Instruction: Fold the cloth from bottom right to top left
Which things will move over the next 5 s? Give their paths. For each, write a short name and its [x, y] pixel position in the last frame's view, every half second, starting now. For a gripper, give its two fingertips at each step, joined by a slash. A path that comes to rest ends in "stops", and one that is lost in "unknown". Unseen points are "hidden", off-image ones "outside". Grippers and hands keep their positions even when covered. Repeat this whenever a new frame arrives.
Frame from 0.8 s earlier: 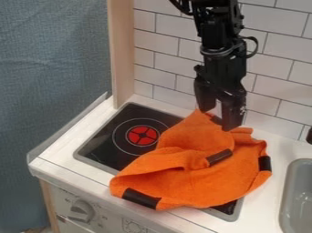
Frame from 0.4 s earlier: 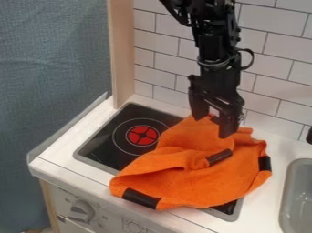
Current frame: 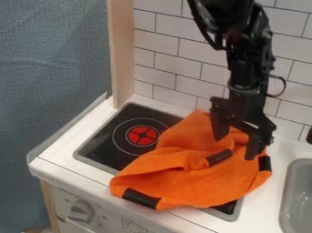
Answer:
orange cloth: [196, 166] [196, 166] [196, 167] [198, 168] [198, 167] [195, 166] [187, 167] [182, 167] stops
black robot gripper: [218, 139]/[249, 159] [239, 157]/[266, 175] [255, 170]/[274, 184] [264, 176]/[271, 182] [265, 170]/[272, 176] [258, 149]/[264, 154] [218, 139]/[224, 143] [187, 149]/[193, 153] [167, 150]/[176, 155] [167, 136]/[181, 143] [166, 121]/[187, 132]

